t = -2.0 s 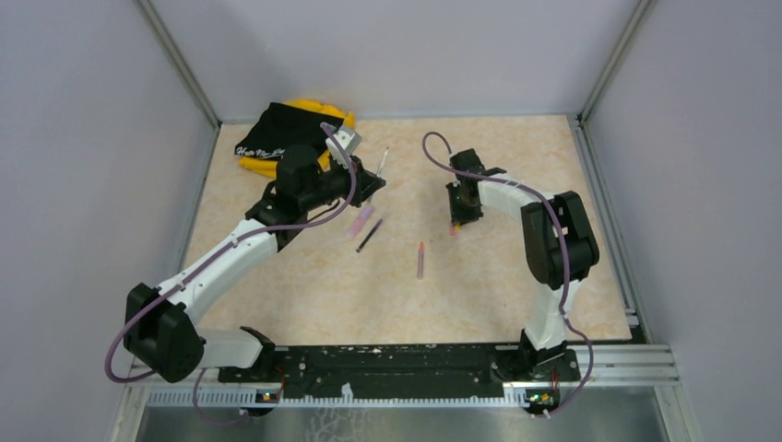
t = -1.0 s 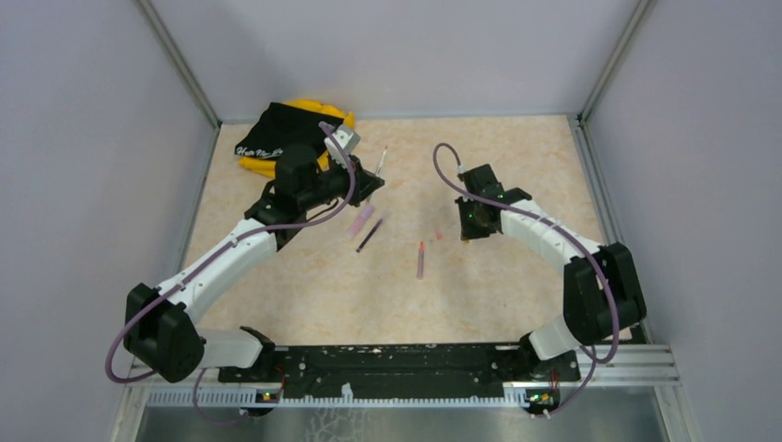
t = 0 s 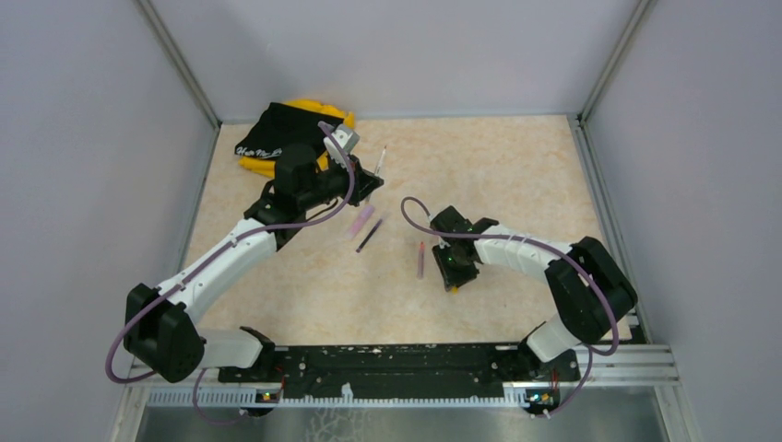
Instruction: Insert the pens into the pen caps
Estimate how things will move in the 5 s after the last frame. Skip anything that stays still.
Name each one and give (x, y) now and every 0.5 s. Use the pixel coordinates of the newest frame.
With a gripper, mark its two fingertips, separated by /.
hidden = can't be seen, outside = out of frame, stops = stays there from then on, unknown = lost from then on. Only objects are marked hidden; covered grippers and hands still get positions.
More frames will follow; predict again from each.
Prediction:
yellow pen cap: (455, 284) (456, 286) hidden (455, 272) (453, 269) (452, 267) (452, 267) (452, 267) (452, 267) (452, 266) (455, 228)
robot's right gripper: (447, 288)/(455, 285) (452, 294)/(464, 290) (462, 296)/(475, 292) (459, 282)/(472, 280) (459, 270)/(472, 268) (457, 255)/(470, 253) (445, 256)/(458, 257) (445, 266)/(457, 267) (447, 265)/(456, 266) (451, 263)/(452, 263) (453, 216)/(454, 216)

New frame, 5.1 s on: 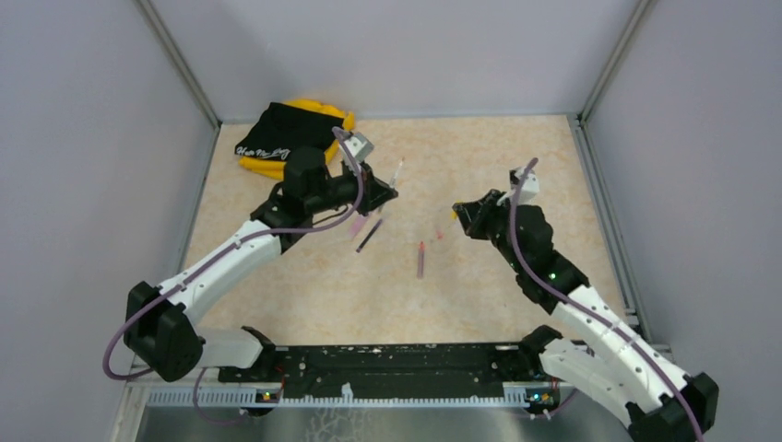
thin white pen: (391, 187) (404, 176) (403, 172) (420, 199) (423, 204) stops
yellow pen cap: (456, 214) (469, 185) (462, 182) (459, 168) (452, 168) (446, 170) (445, 171) (441, 173) (436, 181) (432, 184) (432, 186)
robot's left gripper: (397, 192)/(398, 193) (409, 179)/(410, 180) (407, 172)/(408, 173) (429, 207)/(429, 209) (430, 213)/(430, 215) (430, 212)/(430, 214) stops
robot's right gripper: (458, 204)/(459, 204) (472, 178)/(472, 178) (465, 176)/(466, 176) (462, 163)/(462, 163) (451, 163)/(451, 162) (448, 165)/(449, 164) (448, 165)/(448, 165) (443, 167)/(444, 166) (437, 173)/(437, 173) (428, 192)/(433, 187) (441, 177)/(452, 170)

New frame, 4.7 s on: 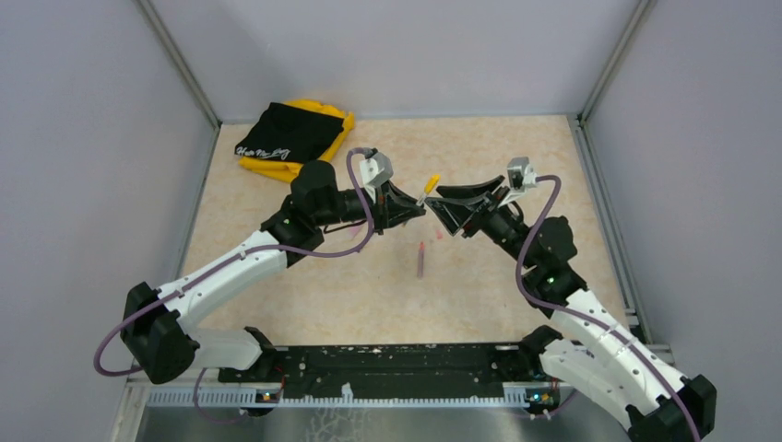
thin white pen: (419, 204) (419, 206) (419, 208) (419, 209) (419, 209) (419, 209) (416, 217) (412, 227) (403, 243) (403, 243) (392, 238)
yellow pen cap: (431, 184) (432, 187) (432, 189) (431, 192) (431, 192) (431, 192) (428, 201) (424, 211) (415, 226) (415, 226) (403, 220)
robot's left gripper: (425, 209)/(426, 210) (426, 210)/(426, 212) (426, 214)/(427, 215) (426, 214)/(427, 215) (426, 214)/(427, 215) (426, 214)/(427, 215) (424, 217)/(424, 218) (417, 228)/(418, 230) (410, 245)/(410, 246) (408, 246)/(408, 247) (405, 195)/(406, 196)
robot's right gripper: (428, 195)/(437, 186) (443, 167)/(454, 162) (427, 171)/(433, 167) (425, 173)/(430, 170) (425, 174)/(430, 170) (426, 176)/(429, 174) (425, 181)/(426, 180) (420, 198)/(421, 197) (411, 216)/(412, 215) (412, 216)/(414, 215) (439, 209)/(455, 207)

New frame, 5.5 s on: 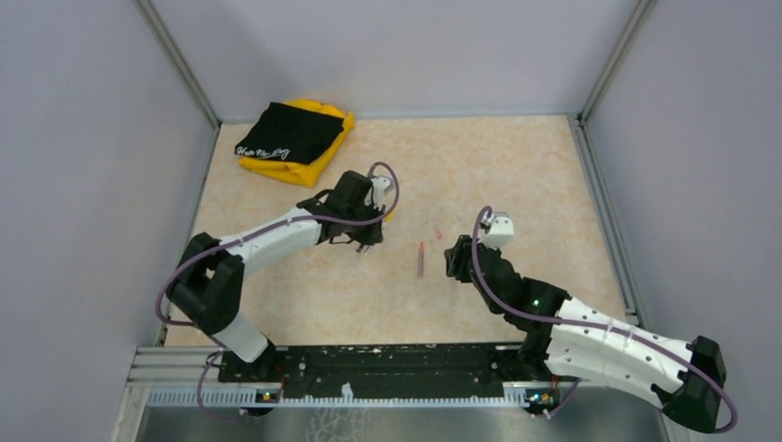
pink pen with orange-red tip: (420, 260) (420, 260) (420, 260) (420, 260) hidden (417, 251) (418, 236) (414, 217) (406, 213) (400, 211) (379, 204)
robot's left gripper: (380, 239)/(381, 239) (374, 249)/(376, 249) (371, 244)/(378, 247) (355, 202)/(368, 206) (343, 195)/(358, 198) (341, 194)/(356, 197) (364, 186)/(378, 193) (393, 194)/(402, 204) (405, 205)/(412, 216) (413, 214)/(413, 214) (393, 203)/(393, 203)
robot's right gripper: (447, 250)/(464, 250) (439, 263)/(455, 263) (435, 264)/(451, 265) (418, 263)/(431, 263) (422, 269)/(430, 268) (426, 267)/(427, 267) (418, 246)/(419, 246) (413, 226)/(414, 226) (405, 223)/(405, 223) (401, 221)/(402, 221) (416, 208)/(426, 206)

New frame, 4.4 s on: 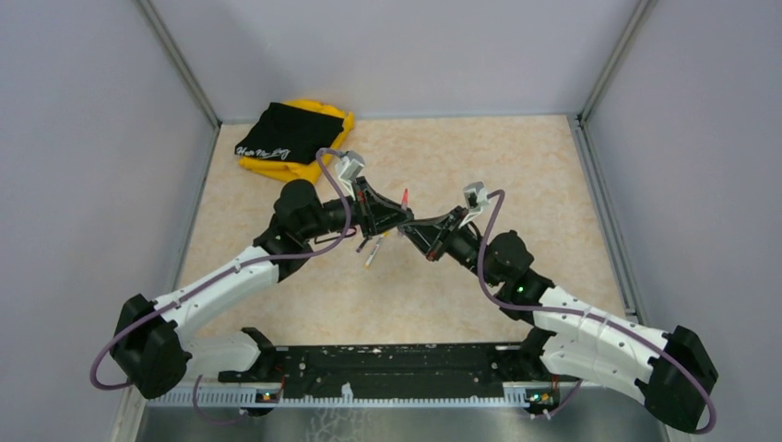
pink pen with orange-red tip: (403, 212) (382, 205) (361, 198) (359, 197) (359, 197) (359, 196) (360, 197) (374, 207) (399, 225) (410, 232) (411, 232)
translucent pink pen cap: hidden hidden (439, 233) (439, 233) (439, 233) (439, 233) (439, 232) (440, 220) (437, 188) (430, 189) (421, 198)
robot's left gripper: (413, 214)/(413, 214) (398, 204)/(398, 204) (369, 196)/(369, 196) (367, 194)/(367, 194) (366, 195)/(366, 195) (366, 195)/(366, 195) (365, 194)/(365, 194) (382, 207)/(382, 207) (411, 229)/(411, 229) (419, 234)/(419, 234) (420, 234)/(420, 234)
robot's right gripper: (401, 222)/(402, 221) (412, 210)/(422, 207) (443, 230)/(454, 230) (442, 223)/(451, 222) (429, 222)/(442, 219) (433, 230)/(443, 227) (436, 230)/(440, 229) (436, 211)/(438, 211) (439, 182)/(440, 182) (429, 181)/(430, 181) (422, 190)/(422, 190)

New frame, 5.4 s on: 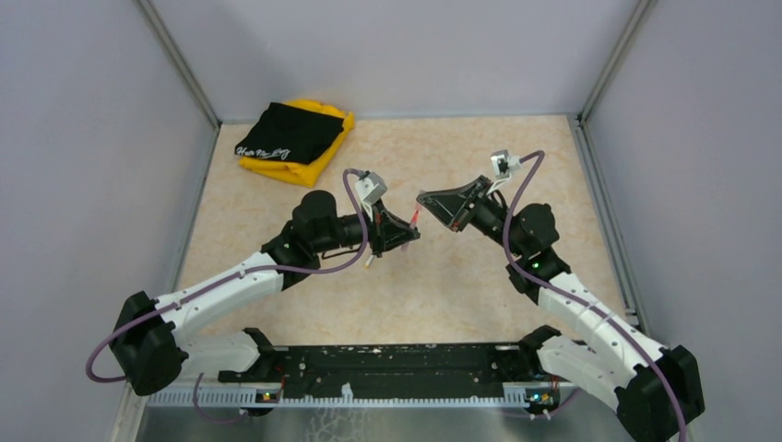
pink pen with orange-red tip: (411, 231) (409, 228) (412, 225) (413, 219) (414, 220) (416, 223) (417, 223) (418, 223) (416, 225) (410, 240) (406, 254)
translucent pink pen cap: (419, 201) (418, 204) (418, 203) (418, 196) (420, 199) (424, 202) (424, 204) (425, 205) (424, 206) (418, 223) (413, 238)
robot's left gripper: (420, 233)/(420, 233) (420, 231)/(420, 231) (422, 227)/(422, 227) (422, 219)/(422, 219) (423, 222)/(423, 222) (426, 228)/(426, 228) (426, 227)/(426, 227) (427, 228)/(427, 228) (426, 225)/(426, 225) (419, 241)/(419, 241) (412, 257)/(412, 257)
robot's right gripper: (419, 195)/(420, 194) (418, 197)/(419, 196) (417, 200)/(418, 199) (414, 211)/(418, 206) (430, 180)/(441, 173) (420, 189)/(429, 185) (418, 192)/(423, 190) (419, 196)/(420, 195) (419, 195)/(420, 195) (413, 217)/(414, 217) (409, 235)/(410, 235)

